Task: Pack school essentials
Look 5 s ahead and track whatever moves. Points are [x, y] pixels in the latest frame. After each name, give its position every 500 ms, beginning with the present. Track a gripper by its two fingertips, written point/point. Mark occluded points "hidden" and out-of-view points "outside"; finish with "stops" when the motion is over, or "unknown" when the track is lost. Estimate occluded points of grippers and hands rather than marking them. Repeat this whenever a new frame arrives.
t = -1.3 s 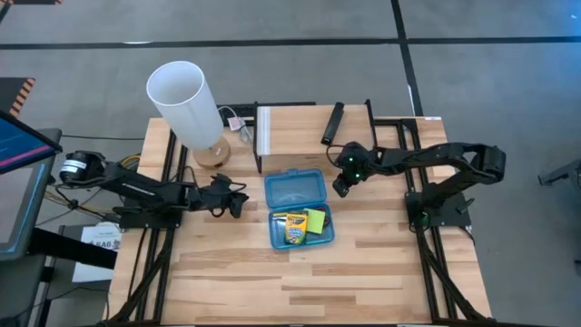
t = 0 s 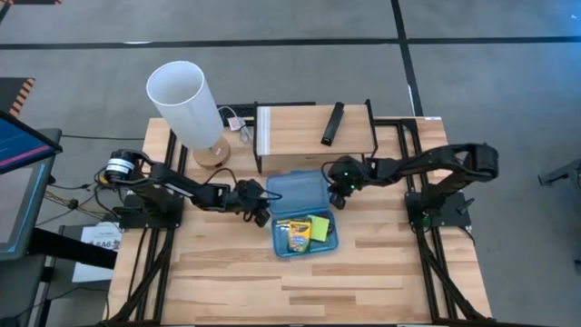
blue plastic pencil case: [302, 214] [301, 223] [301, 230] [302, 234] [303, 239] stops
robot's left gripper: [268, 200]/[270, 203] [270, 195]/[272, 198] [273, 192]/[275, 195] [277, 215]/[278, 219] [278, 238]/[279, 242] [287, 253]/[288, 257] [286, 244]/[288, 248] [281, 203]/[282, 207] [259, 173]/[259, 173] [258, 145]/[258, 145] [224, 139]/[224, 139]
robot's right gripper: [325, 192]/[326, 190] [324, 195]/[325, 193] [321, 196]/[322, 194] [321, 222]/[321, 220] [322, 243]/[322, 240] [323, 257]/[323, 254] [322, 255]/[321, 253] [319, 222]/[319, 220] [344, 174]/[344, 174] [376, 149]/[376, 149] [409, 143]/[409, 143]

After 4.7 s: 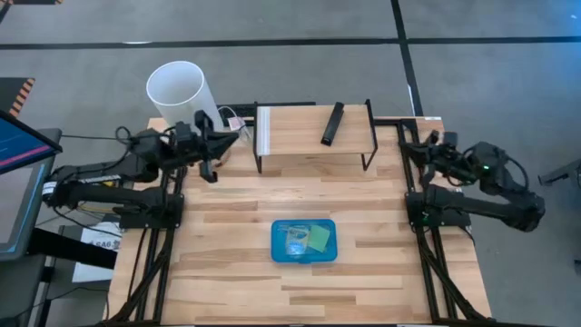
robot's left gripper: [244, 136]/[244, 136] [213, 143]/[213, 143] [214, 163]/[214, 163] [219, 169]/[219, 169] [225, 177]/[225, 177] [225, 179]/[225, 179] [225, 178]/[225, 178] [228, 177]/[228, 177] [231, 185]/[231, 185] stops
robot's right gripper: [392, 145]/[392, 145] [405, 147]/[405, 147] [386, 158]/[386, 158] [386, 152]/[386, 152] [385, 154]/[385, 153] [367, 165]/[367, 163] [364, 171]/[364, 169] stops

